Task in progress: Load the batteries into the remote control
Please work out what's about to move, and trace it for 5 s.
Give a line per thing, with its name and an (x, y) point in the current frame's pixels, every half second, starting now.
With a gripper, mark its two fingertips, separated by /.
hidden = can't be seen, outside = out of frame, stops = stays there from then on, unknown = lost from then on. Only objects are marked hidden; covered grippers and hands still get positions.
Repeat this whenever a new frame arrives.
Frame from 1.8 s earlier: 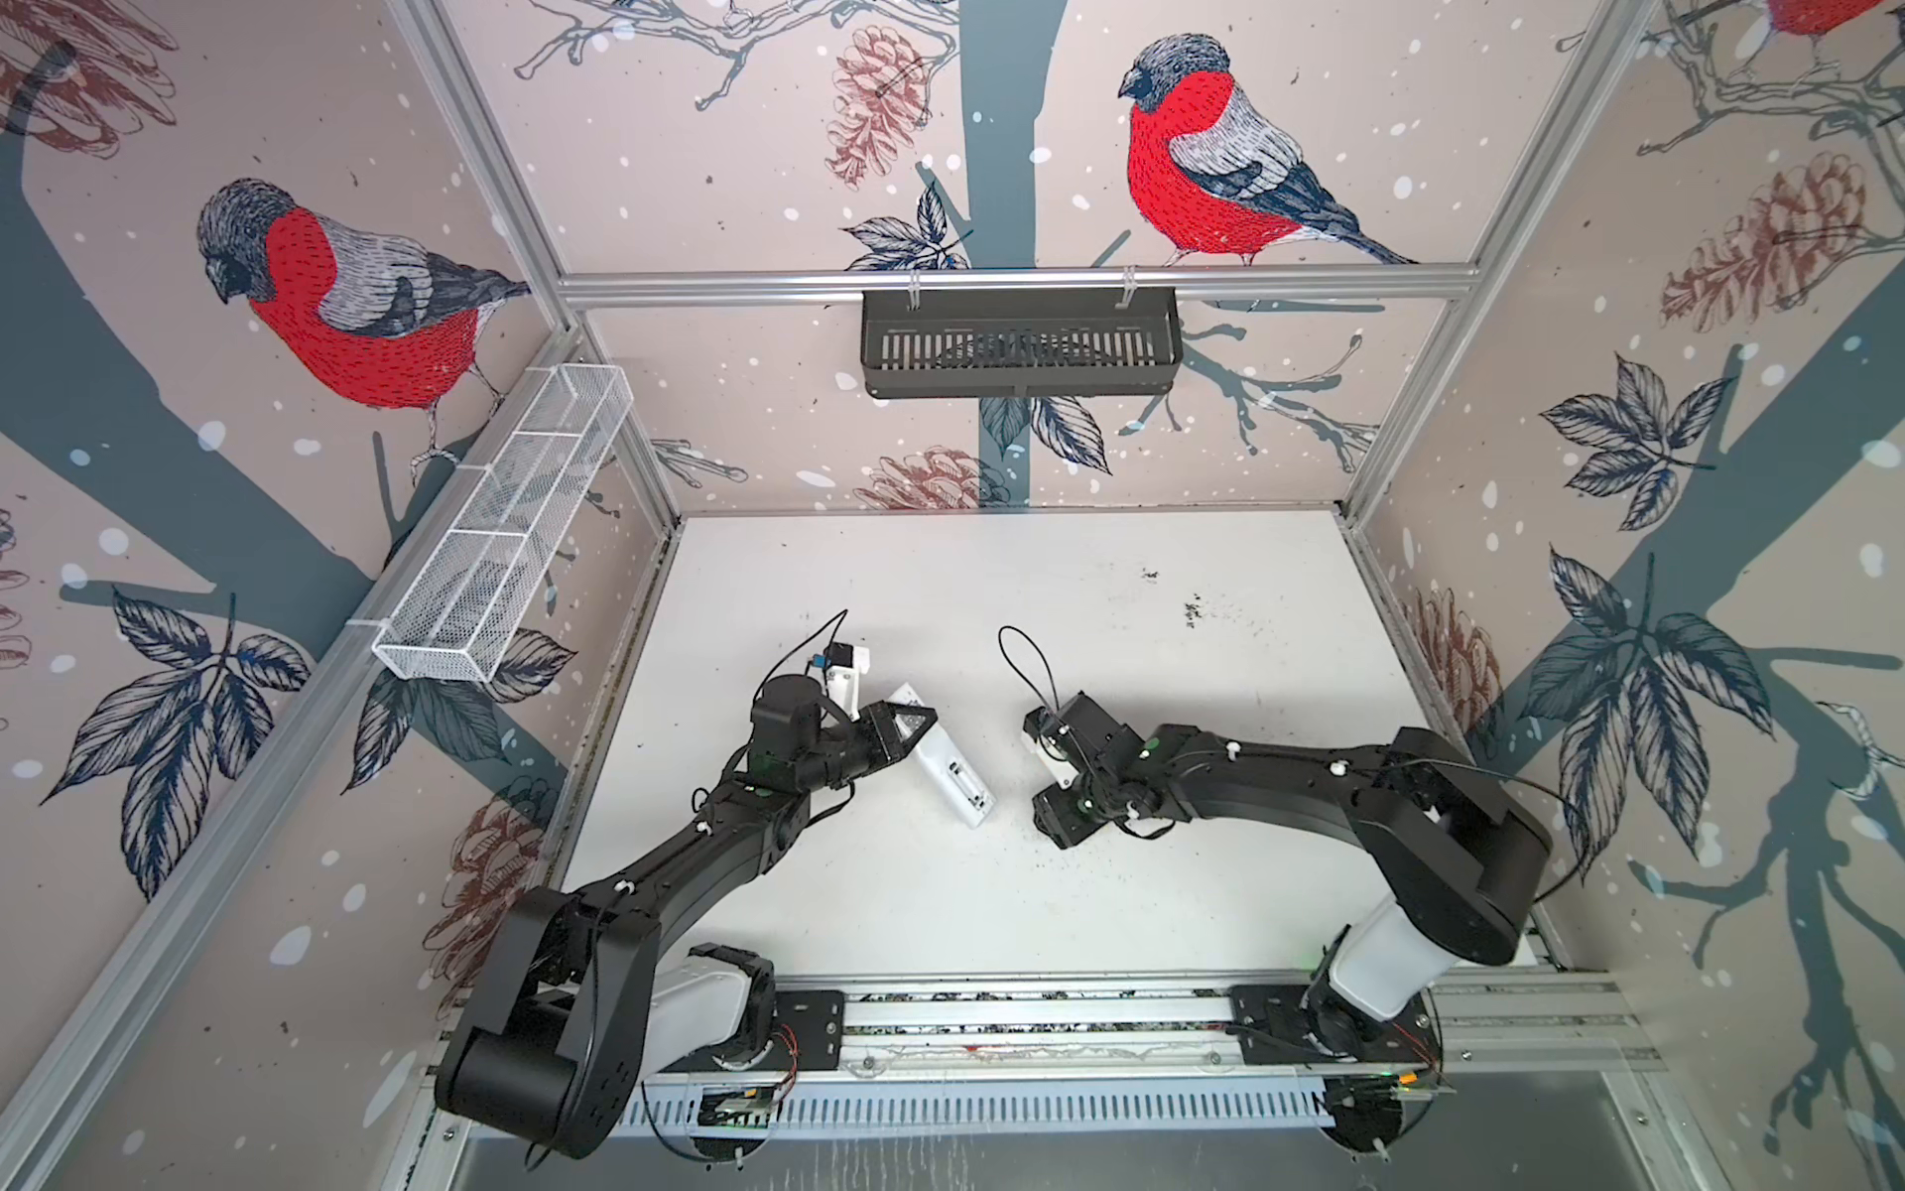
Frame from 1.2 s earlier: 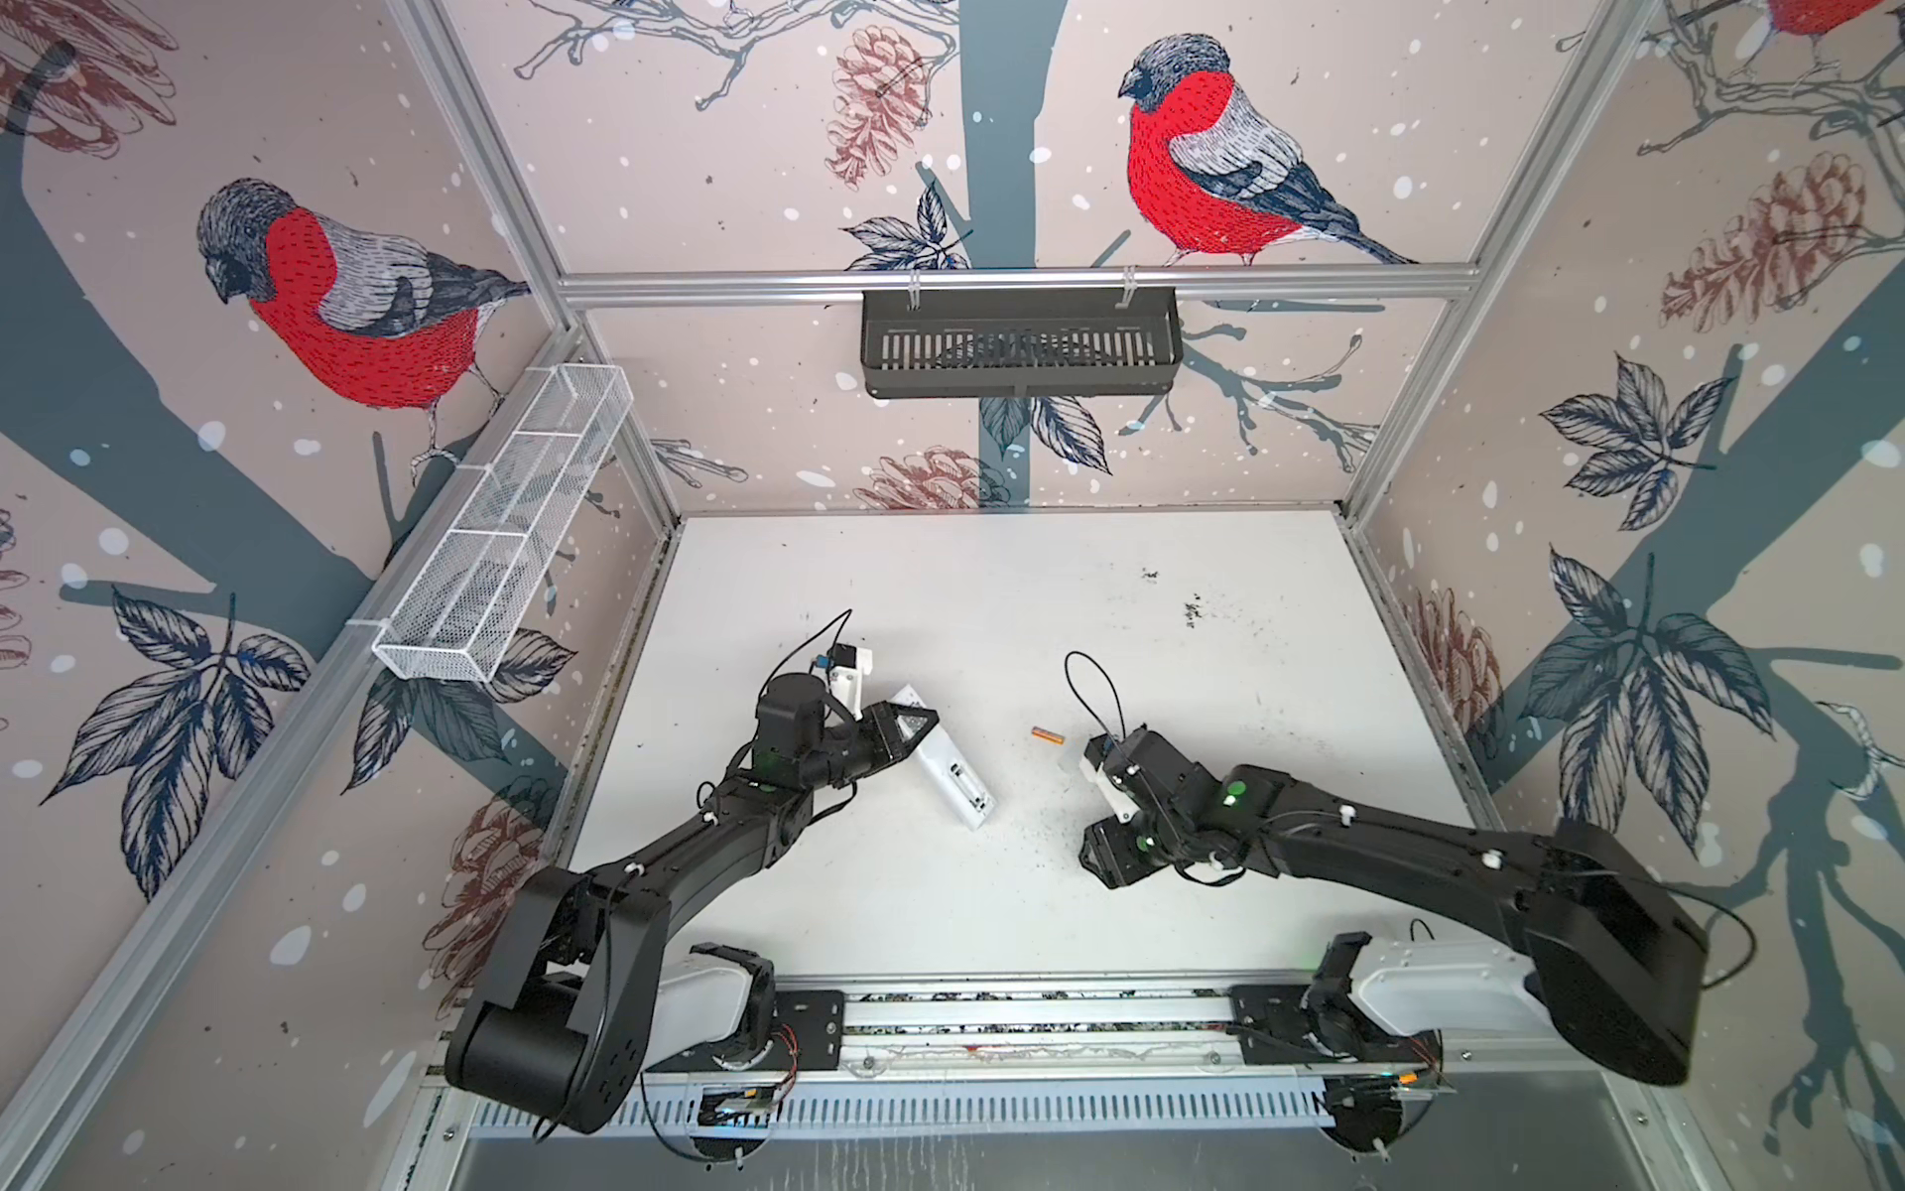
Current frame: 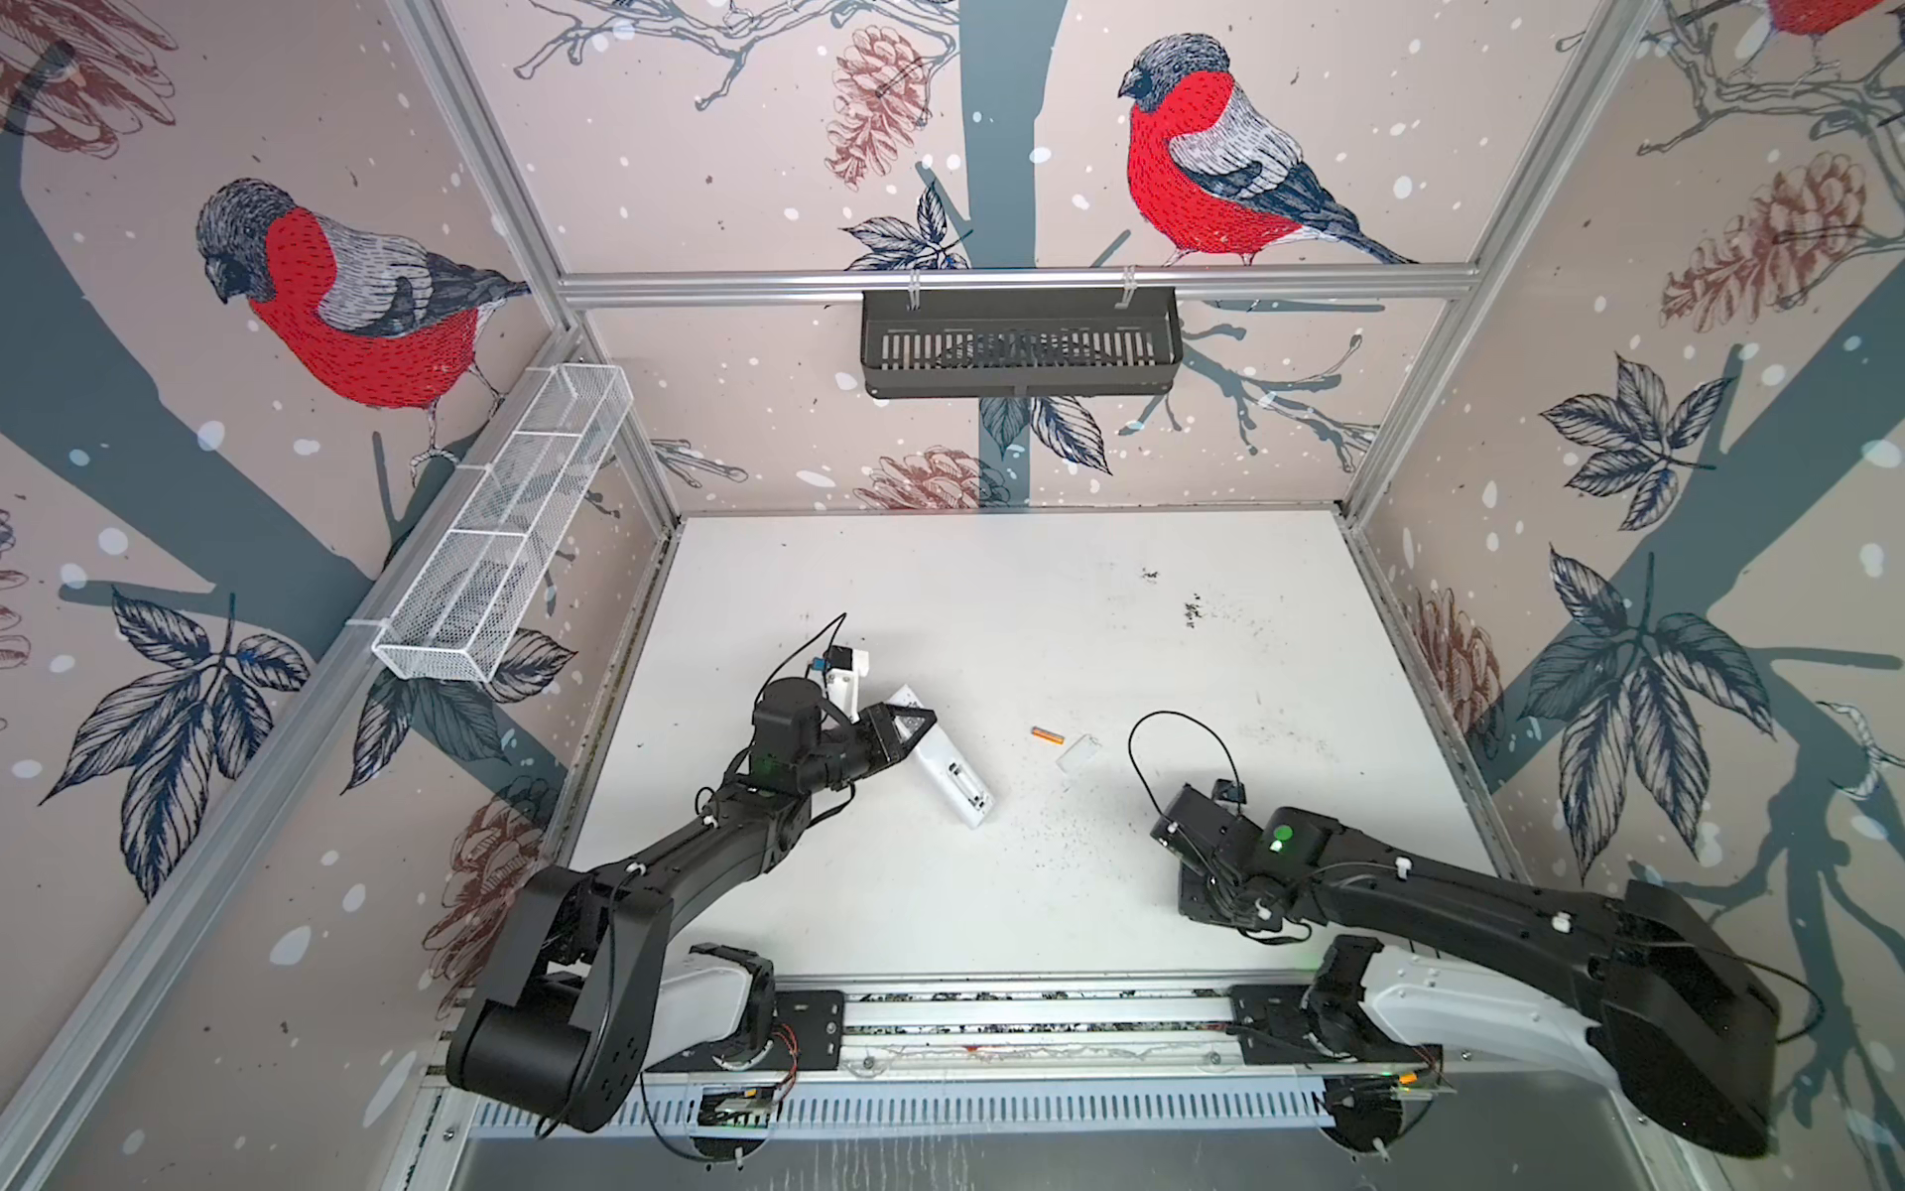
white remote control: (944, 753) (944, 753) (944, 753) (942, 755) (944, 759) (961, 777) (977, 797) stops
left gripper: (938, 715)/(911, 744) (938, 715)/(911, 744) (938, 715)/(911, 744) (936, 715)/(911, 746) (938, 717)/(914, 750) (957, 734)/(932, 767) (975, 751)/(947, 783) stops
right gripper: (1182, 899)/(1191, 917) (1170, 905)/(1182, 923) (1167, 914)/(1179, 932) (1167, 922)/(1179, 939) (1167, 929)/(1179, 944) (1110, 893)/(1122, 896) (1031, 856)/(1043, 847) (1008, 857)/(1020, 848) stops

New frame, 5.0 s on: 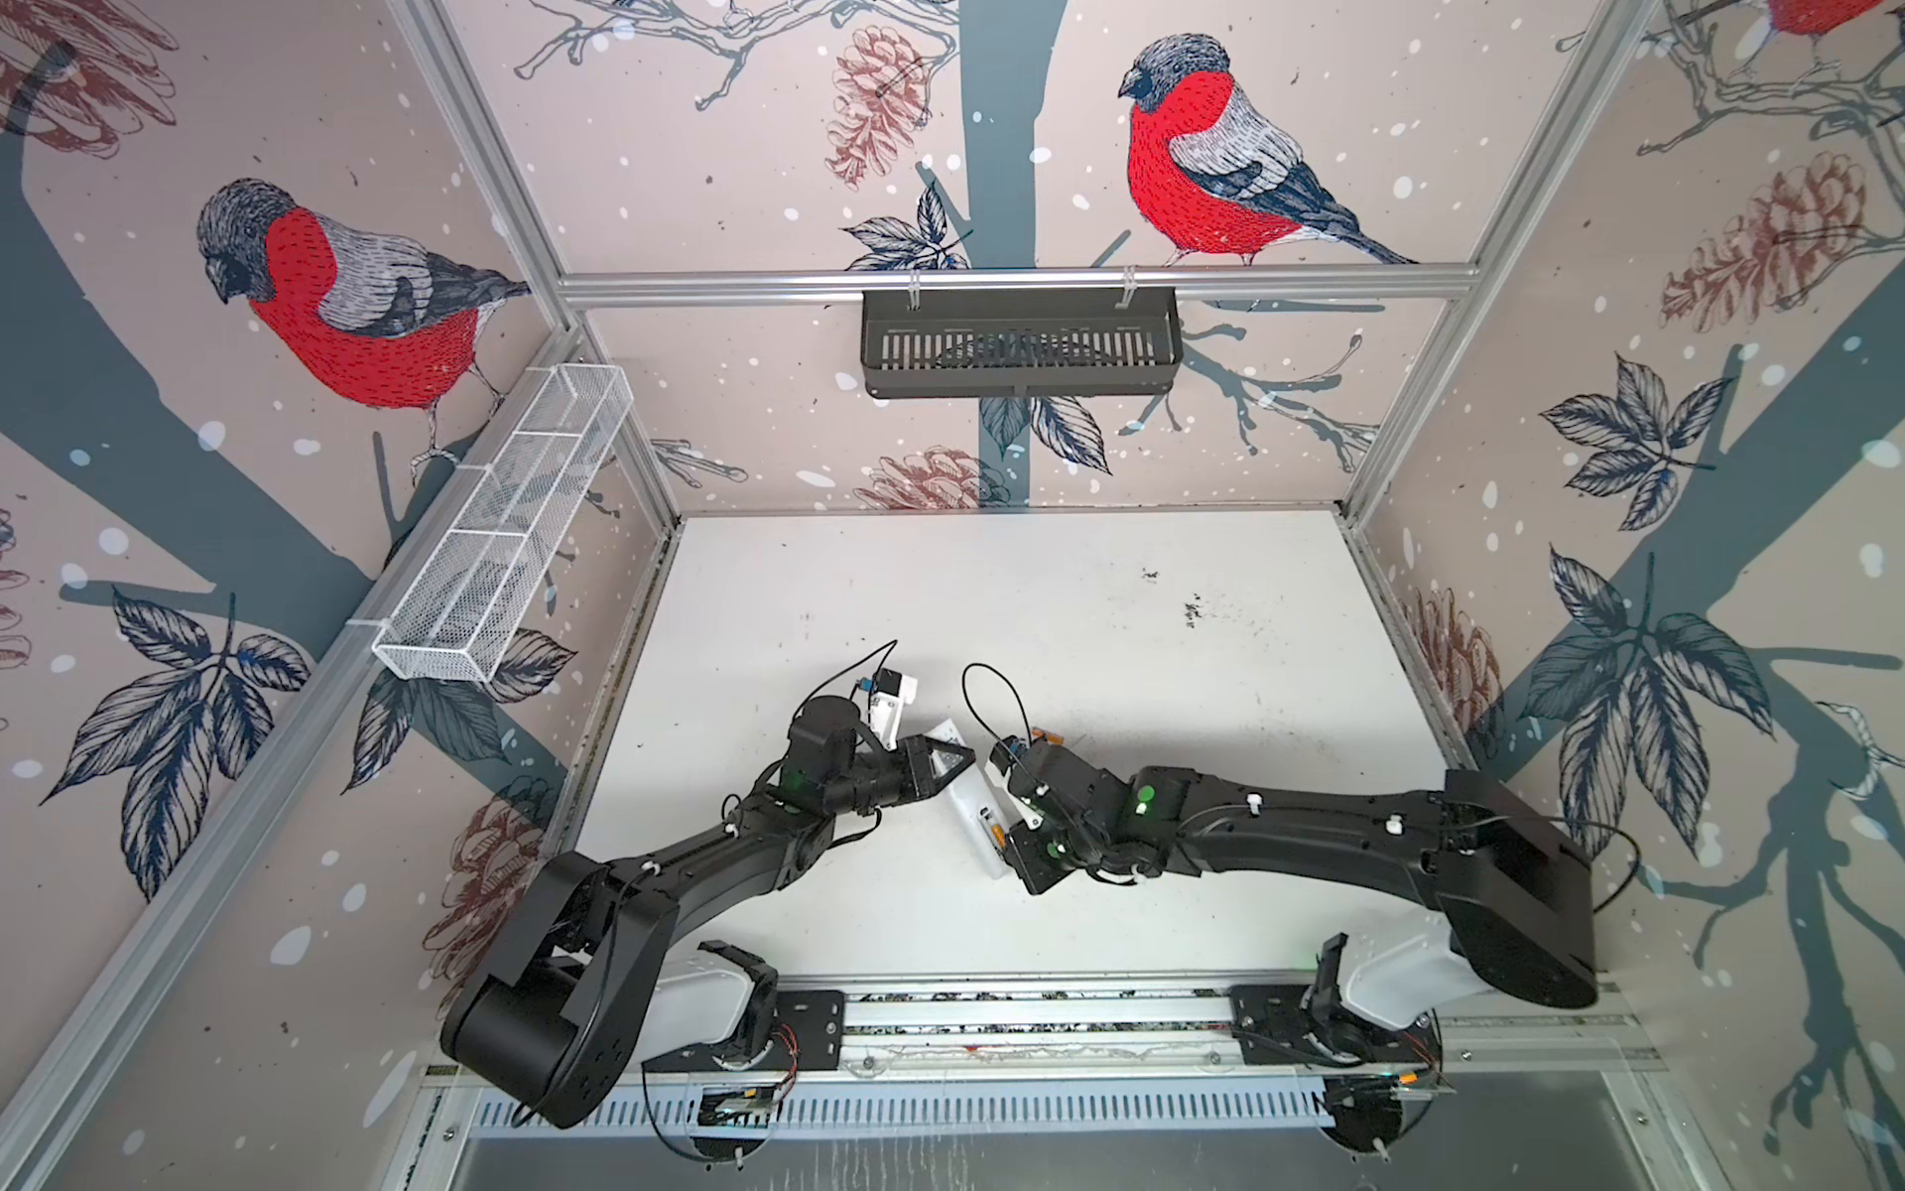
right gripper: (1000, 855)/(1012, 846) (996, 845)/(1008, 836) (994, 842)/(1005, 833) (991, 841)/(1002, 832) (988, 840)/(1000, 831) (985, 837)/(997, 828) (982, 831)/(994, 822) (983, 819)/(995, 811) (984, 806)/(998, 799) (988, 798)/(1003, 792) (998, 830)/(1007, 824)

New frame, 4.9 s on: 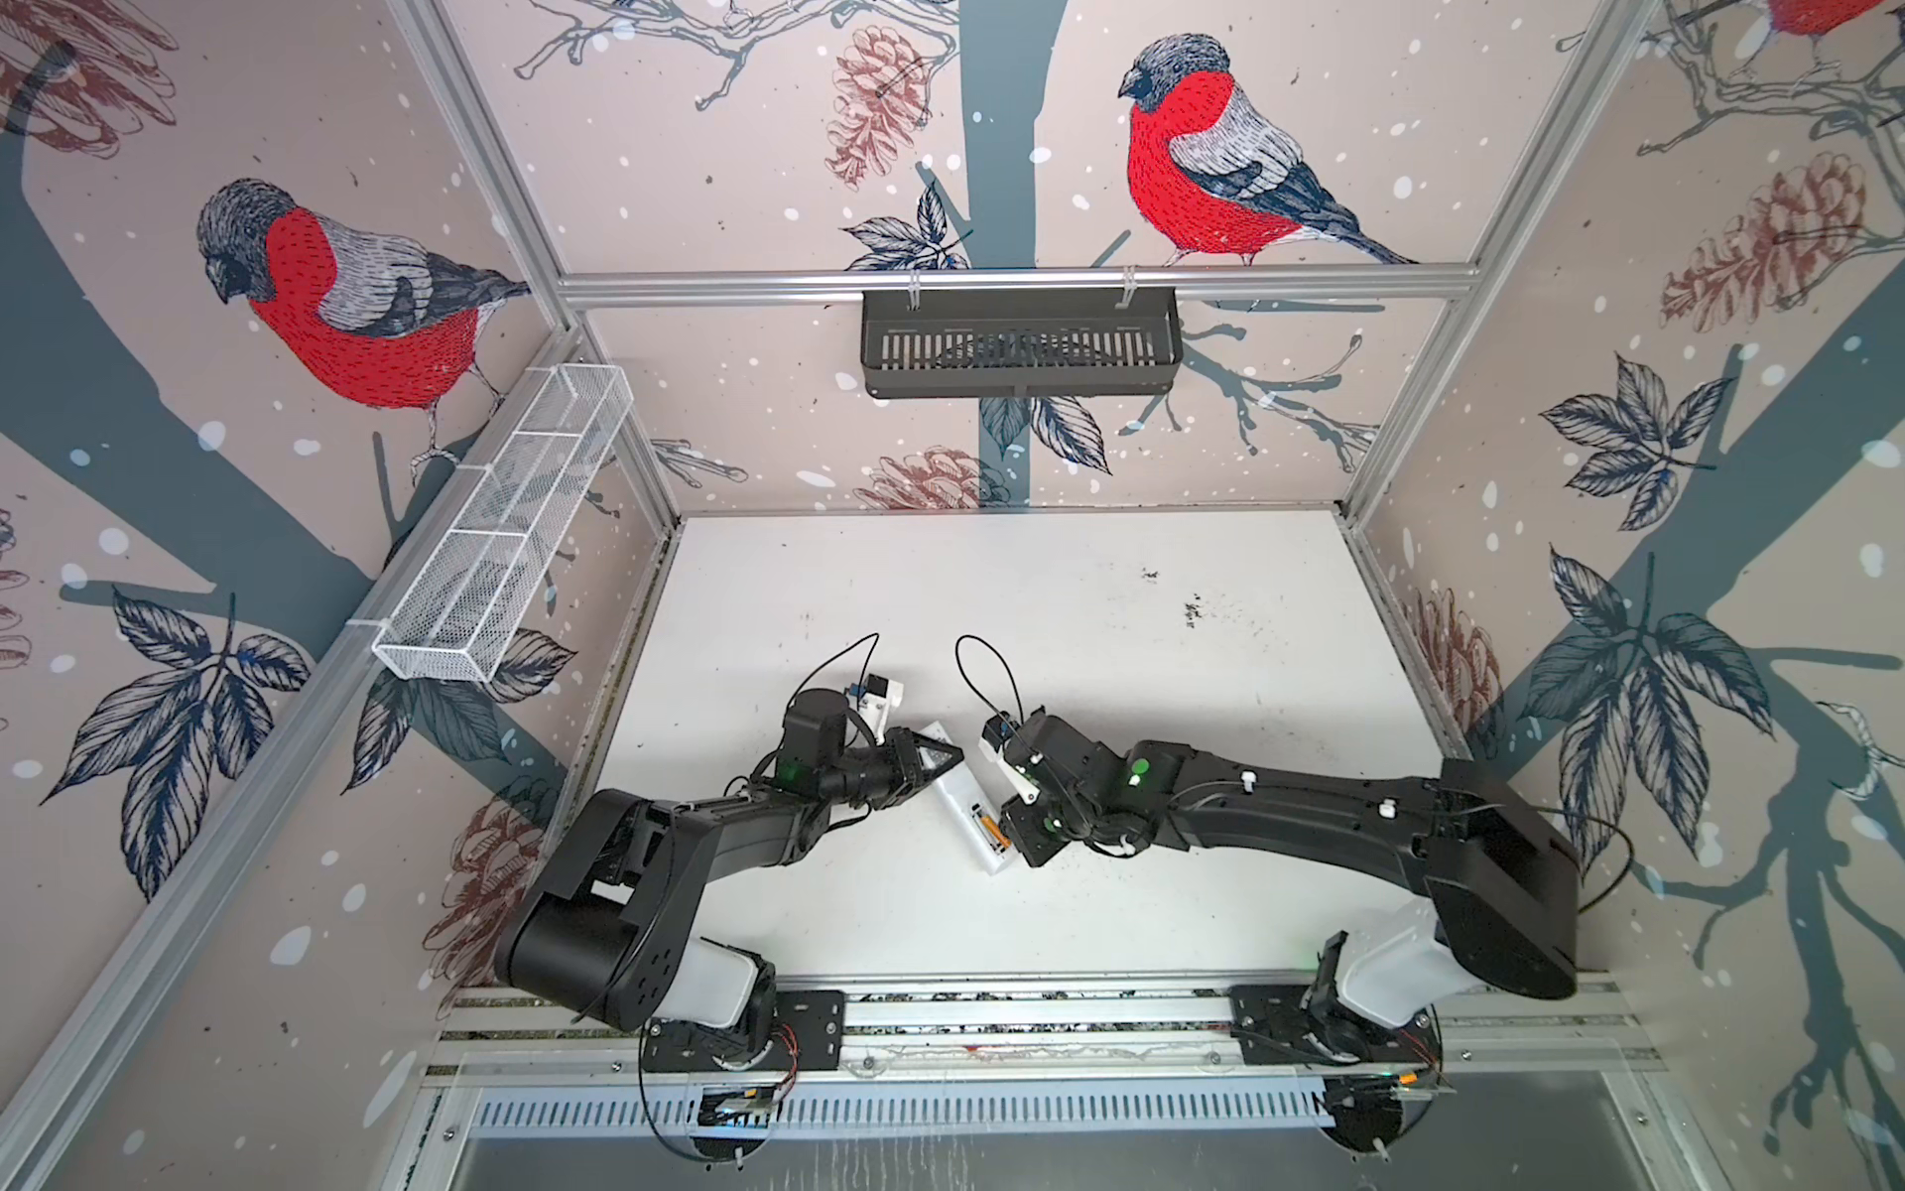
orange battery: (994, 831) (986, 837) (980, 840) (974, 837) (969, 835) (966, 832) (955, 829) (947, 826) (946, 827) (949, 836) (957, 816)
right gripper: (1000, 828)/(1009, 822) (990, 838)/(998, 832) (983, 843)/(992, 837) (977, 840)/(986, 834) (968, 836)/(977, 830) (961, 832)/(970, 826) (951, 827)/(960, 821) (947, 823)/(956, 818) (947, 818)/(956, 812) (970, 810)/(979, 806) (1007, 781)/(1023, 794)

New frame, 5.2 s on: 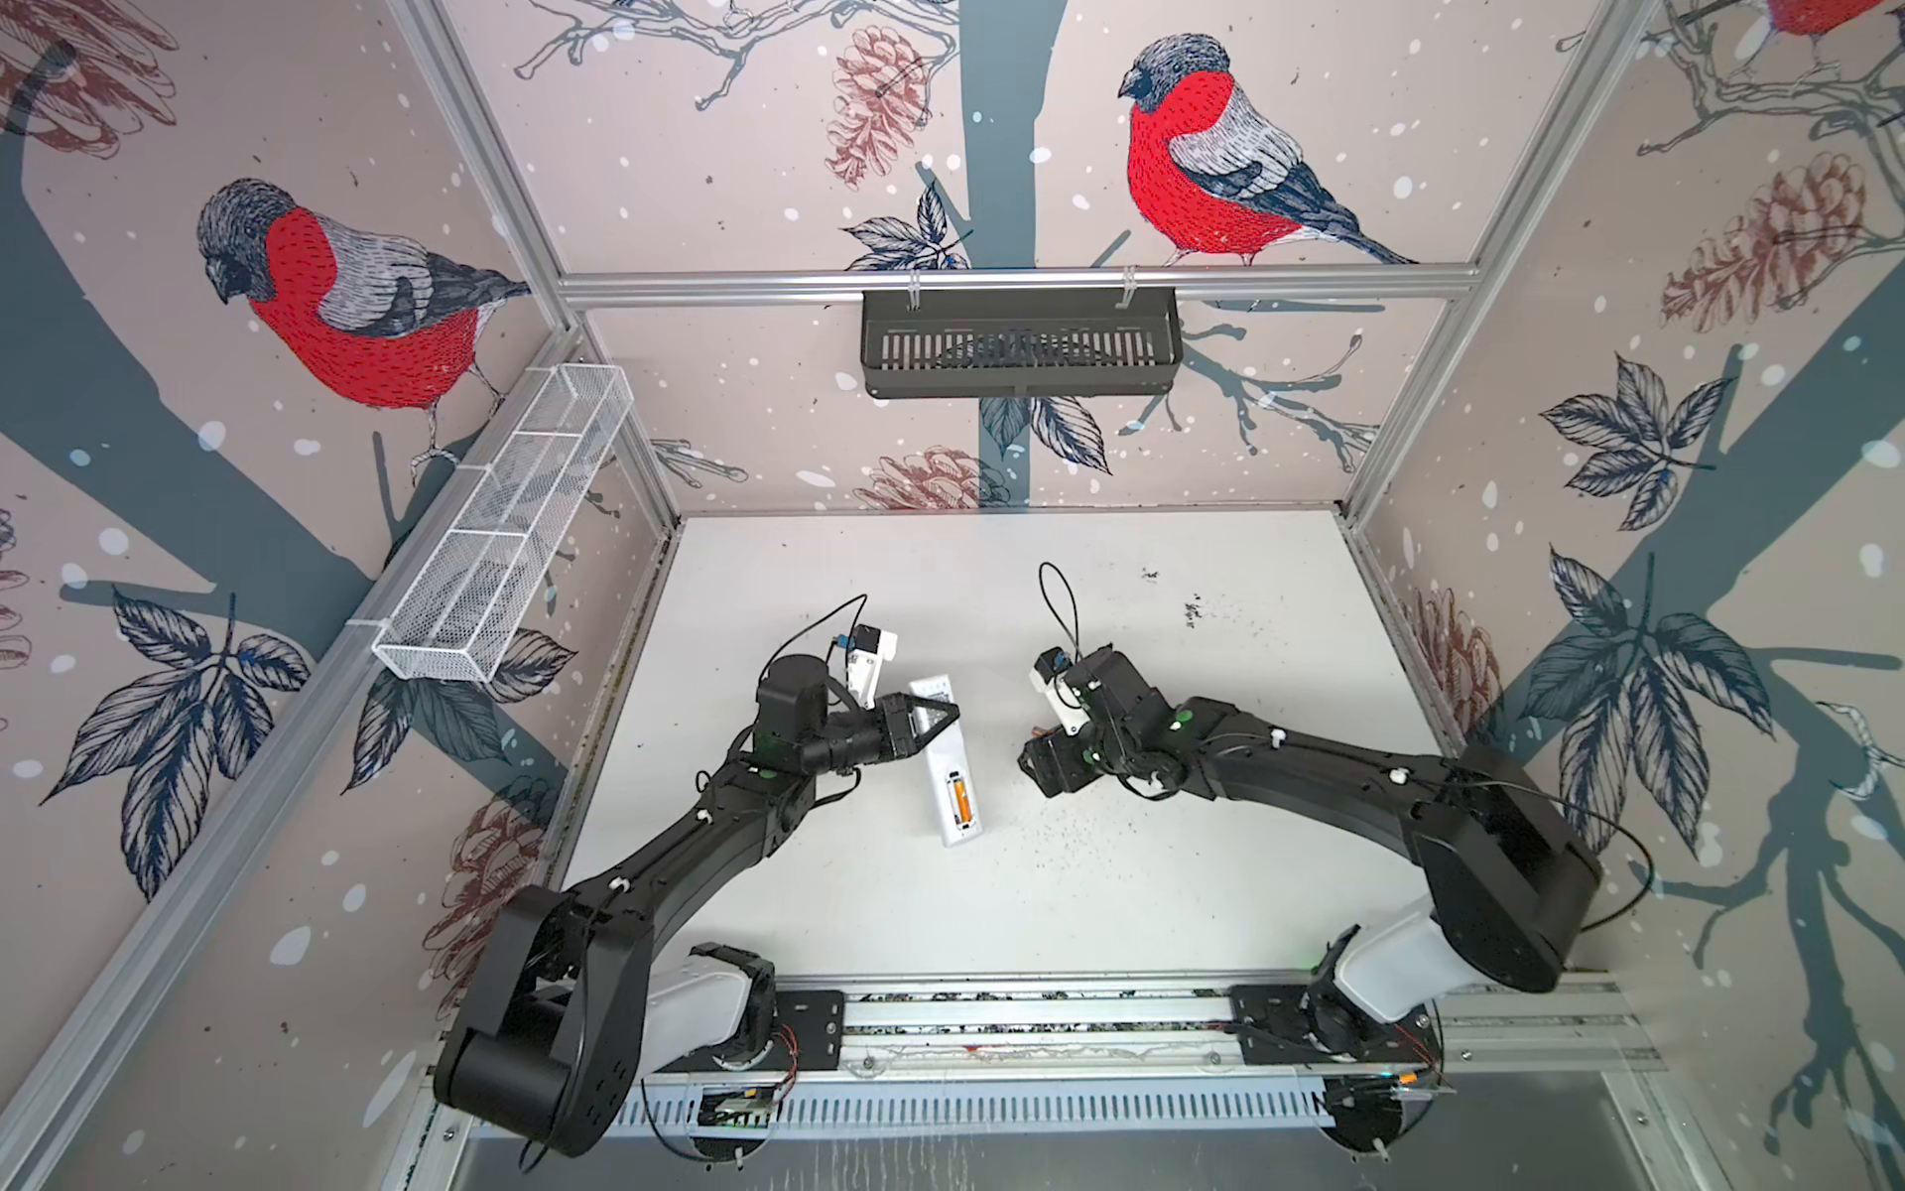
orange battery: (961, 801) (932, 816) (923, 825) (923, 825) (925, 822) (936, 807) stops
right gripper: (1021, 762)/(1042, 786) (1036, 732)/(1060, 756) (1032, 729)/(1056, 753) (1026, 726)/(1050, 750) (1021, 723)/(1048, 747) (1021, 721)/(1048, 747) (1026, 734)/(1053, 761) (1026, 731)/(1051, 755) (1023, 724)/(1047, 745) stops

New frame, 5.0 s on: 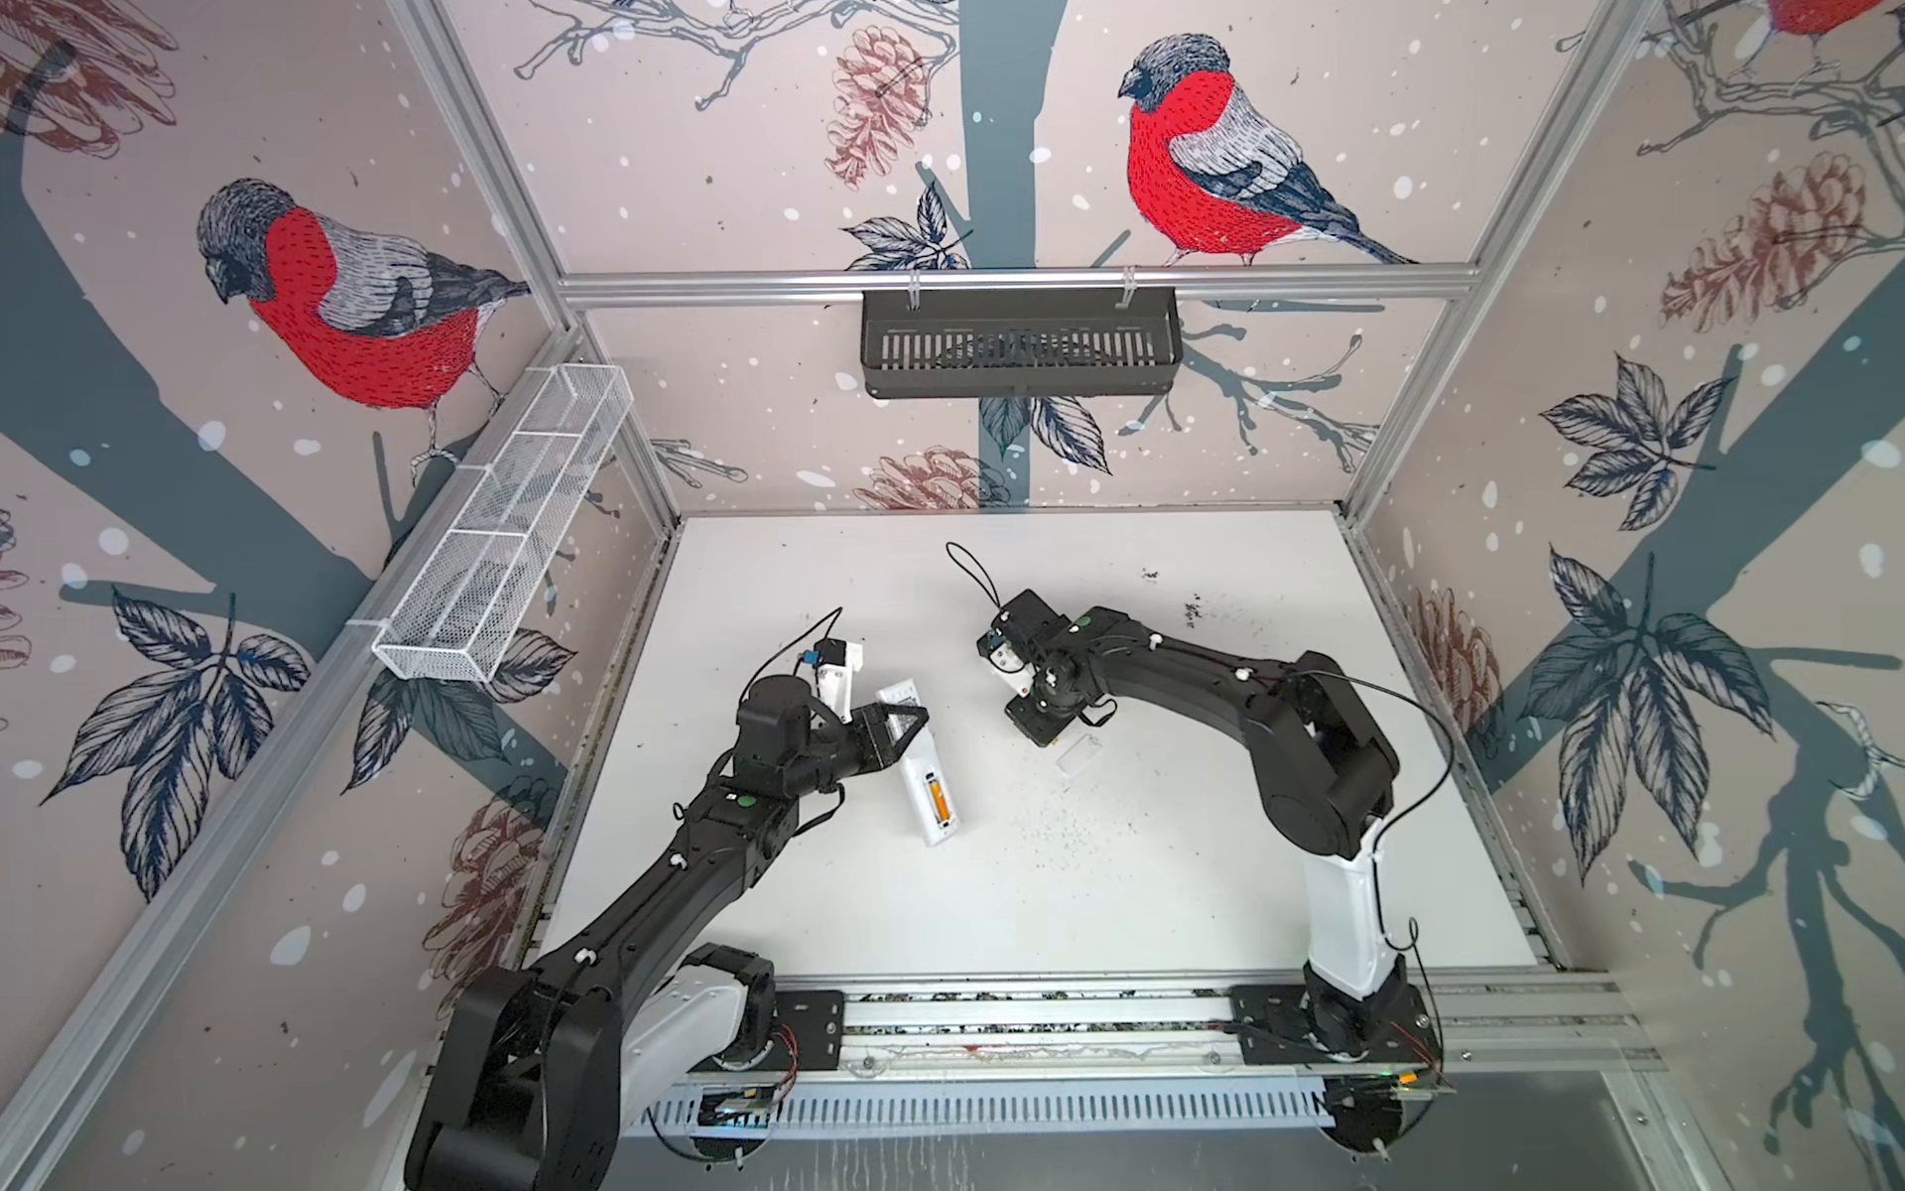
white remote control: (920, 759) (929, 753) (932, 753) (928, 749) (925, 744) (923, 744) (923, 744) (920, 744) (911, 739) (904, 735) (896, 729)
left gripper: (926, 712)/(896, 747) (935, 706)/(905, 741) (938, 706)/(908, 738) (930, 698)/(901, 734) (926, 694)/(898, 729) (926, 694)/(896, 729) (926, 694)/(896, 729) (923, 694)/(893, 729) (914, 691)/(887, 728) (907, 685)/(880, 723) (899, 682)/(872, 720)
right gripper: (1018, 727)/(1039, 744) (976, 741)/(988, 753) (929, 768)/(944, 762) (935, 763)/(949, 757) (935, 768)/(947, 762) (924, 779)/(938, 771) (923, 766)/(938, 760) (931, 771)/(943, 762) (926, 766)/(938, 757) stops

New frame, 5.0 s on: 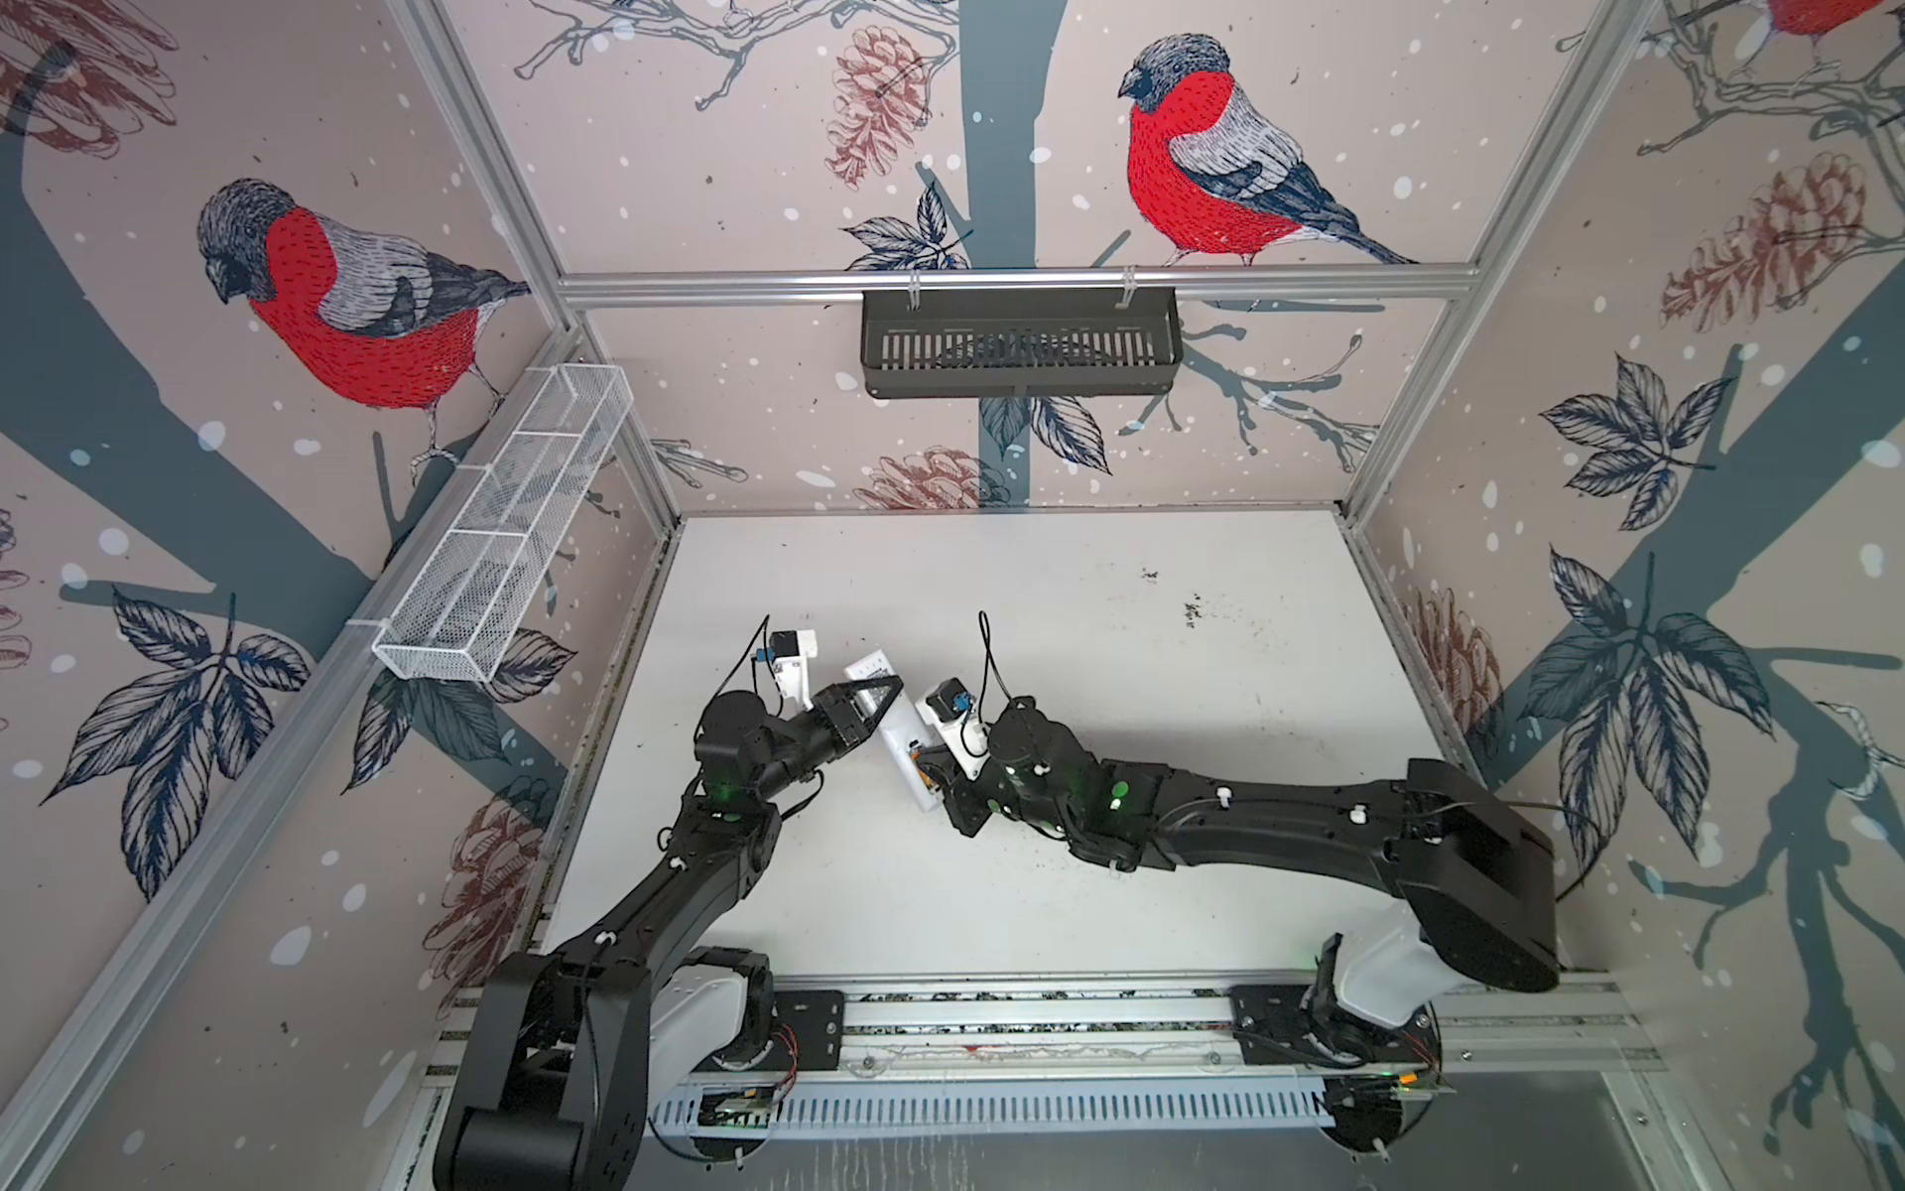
white remote control: (896, 729) (899, 727) (911, 724) (914, 727) (898, 742) (890, 750) (890, 750) (890, 750) (900, 750) (917, 750) (935, 740)
left gripper: (899, 682)/(872, 721) (902, 679)/(875, 718) (915, 673)/(886, 714) (920, 676)/(888, 715) (909, 694)/(878, 730) (905, 703)/(872, 738) (905, 703)/(872, 738) (905, 703)/(872, 738) (914, 703)/(881, 738) (930, 703)/(897, 738) (945, 692)/(915, 728)
right gripper: (914, 759)/(926, 750) (920, 768)/(932, 759) (971, 771)/(990, 780) (1030, 755)/(1056, 792) (1059, 749)/(1070, 779) (1045, 748)/(1054, 775) (1009, 743)/(1018, 770) (1003, 749)/(1012, 774) (1018, 757)/(1027, 781) (1034, 764)/(1043, 788) (1057, 768)/(1065, 789)

